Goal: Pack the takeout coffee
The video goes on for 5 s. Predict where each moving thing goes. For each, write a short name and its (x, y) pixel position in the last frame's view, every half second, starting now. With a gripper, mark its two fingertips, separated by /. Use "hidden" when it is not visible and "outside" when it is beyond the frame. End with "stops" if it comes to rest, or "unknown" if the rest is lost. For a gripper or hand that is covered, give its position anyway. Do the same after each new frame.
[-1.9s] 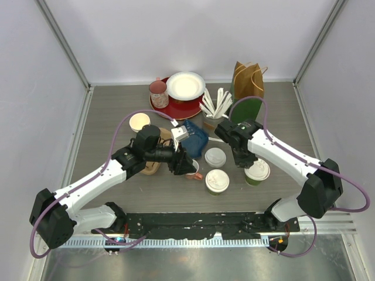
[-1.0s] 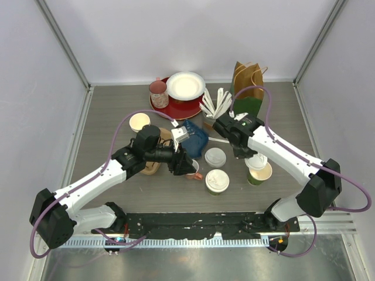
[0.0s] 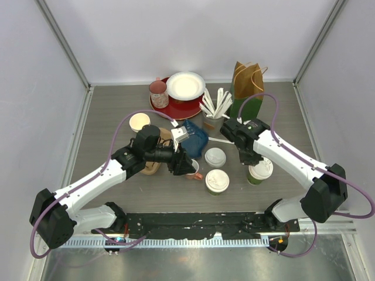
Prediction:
robot's right gripper: (254, 164)/(254, 164) (251, 164)/(251, 164) (250, 164)/(250, 164) (250, 162)/(250, 162) (248, 161)/(248, 161) (248, 163)/(249, 163) (249, 163)/(250, 163) (250, 166)/(251, 166) (243, 165)/(254, 162) (250, 151)/(250, 151) (264, 156)/(264, 156)

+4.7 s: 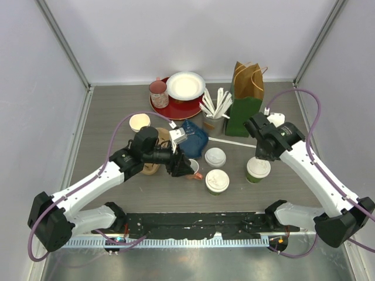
white coffee lid: (258, 167) (258, 168) (258, 168) (258, 167) (257, 168) (258, 168) (258, 168) (258, 168) (257, 168) (249, 164) (239, 158)
green paper coffee cup: (257, 171) (257, 171) (257, 171) (257, 171) (257, 171) (257, 171) (257, 171) (256, 171) (256, 171) (248, 167) (239, 161)
robot's left gripper: (190, 163)/(194, 171) (189, 165)/(193, 173) (189, 164)/(193, 172) (189, 164)/(193, 172) (189, 164)/(193, 172) (189, 164)/(193, 172) (189, 164)/(193, 172) (189, 164)/(192, 172) (188, 163)/(191, 171) (188, 163)/(191, 171) (189, 158)/(194, 162)
robot's right gripper: (267, 157)/(267, 157) (263, 169)/(264, 169) (262, 160)/(262, 160) (266, 170)/(266, 170) (264, 157)/(264, 157) (256, 170)/(256, 170) (255, 161)/(255, 161) (262, 153)/(280, 159) (259, 162)/(274, 169) (252, 161)/(263, 166) (242, 154)/(252, 158)

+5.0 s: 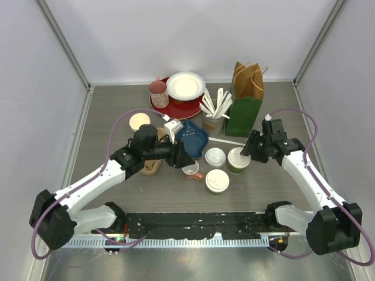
small pink mug: (192, 169) (192, 169) (192, 169) (192, 169) (192, 169) (192, 169) (191, 169) (191, 169) (186, 169) (144, 151) (105, 134)
robot's left gripper: (190, 157)/(195, 161) (209, 136)/(217, 140) (222, 142)/(228, 145) (226, 148)/(230, 150) (226, 147)/(230, 148) (224, 136)/(232, 141) (184, 142)/(192, 151) (180, 156)/(186, 165) (184, 162)/(184, 162) (141, 121)/(141, 122) (98, 142)/(98, 142)
robot's right gripper: (242, 154)/(251, 158) (239, 151)/(252, 156) (243, 151)/(252, 154) (242, 156)/(247, 157) (243, 155)/(247, 157) (242, 152)/(253, 155) (242, 140)/(257, 143) (240, 144)/(256, 147) (237, 146)/(253, 148) (227, 147)/(243, 148) (195, 144)/(210, 139)

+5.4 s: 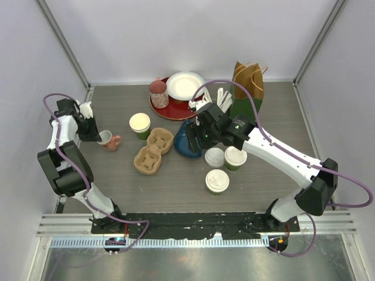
blue shell-shaped dish: (192, 139) (192, 139) (192, 139) (192, 139) (192, 138) (190, 134) (180, 127) (166, 125) (148, 125) stops
cardboard cup carrier: (154, 150) (154, 150) (154, 150) (154, 150) (154, 150) (153, 151) (150, 153) (138, 160) stops
cardboard cup carrier: (154, 152) (154, 152) (154, 152) (154, 152) (154, 152) (153, 153) (150, 155) (138, 162) stops
stacked green paper cups: (141, 126) (141, 126) (141, 126) (141, 126) (141, 126) (141, 126) (141, 126) (139, 125) (124, 126) stops
robot's left gripper: (100, 140)/(101, 140) (97, 140)/(107, 138) (112, 109)/(124, 114) (181, 161)/(180, 172) (187, 157)/(185, 167) (188, 154)/(187, 157) (181, 145)/(181, 146) (170, 145)/(170, 146) (159, 137)/(159, 139) (164, 133)/(168, 143) (163, 130)/(170, 139)
robot's right gripper: (190, 148)/(205, 141) (191, 146)/(206, 139) (199, 139)/(216, 134) (229, 126)/(247, 126) (235, 134)/(253, 133) (232, 136)/(250, 136) (230, 136)/(248, 136) (230, 136)/(248, 136) (231, 136)/(248, 136) (234, 123)/(254, 124) (228, 108)/(248, 107)

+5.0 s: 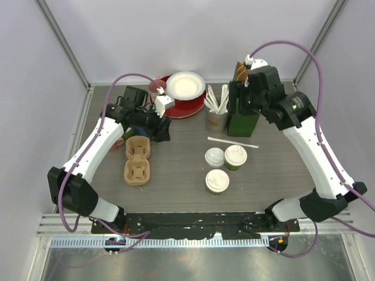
green paper bag: (247, 100) (250, 98) (257, 95) (260, 64) (220, 59) (165, 128) (169, 160) (172, 173) (176, 175) (174, 173) (174, 171)
robot's left gripper: (163, 130)/(170, 139) (154, 131)/(164, 139) (152, 132)/(162, 140) (145, 129)/(156, 135) (117, 117)/(131, 118) (102, 119)/(116, 119) (117, 129)/(127, 129) (126, 146)/(135, 150) (122, 150)/(132, 154) (122, 150)/(133, 153) (123, 156)/(130, 159)
robot's right gripper: (228, 106)/(248, 105) (235, 90)/(249, 89) (246, 92)/(246, 92) (275, 55)/(275, 55) (184, 78)/(185, 78) (180, 139)/(180, 139) (187, 168)/(187, 168) (187, 172)/(187, 172) (191, 176)/(191, 176) (189, 172)/(189, 172) (190, 175)/(190, 166)

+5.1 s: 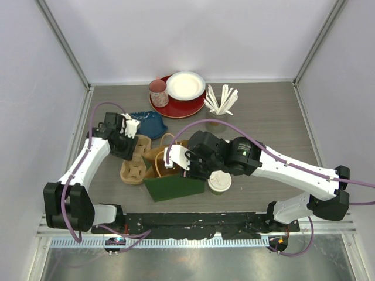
cardboard cup carrier: (136, 159) (135, 157) (133, 143) (130, 119) (137, 115) (148, 118) (153, 120) (153, 122) (156, 123) (176, 116) (196, 109)
robot's left gripper: (124, 156)/(131, 159) (127, 158)/(128, 159) (123, 142)/(124, 142) (118, 119)/(119, 120) (136, 102)/(137, 103) (145, 111)/(146, 112) (145, 118)/(146, 119) (147, 122)/(147, 123) (147, 123)/(148, 124) (146, 115)/(151, 124) (144, 121)/(154, 136)
robot's right gripper: (190, 175)/(190, 165) (190, 175)/(190, 165) (187, 177)/(189, 159) (183, 172)/(186, 147) (154, 111)/(169, 90) (151, 112)/(160, 96) (148, 125)/(156, 106) (158, 129)/(166, 111) (156, 125)/(161, 114) (161, 118)/(162, 117) (195, 96)/(196, 95)

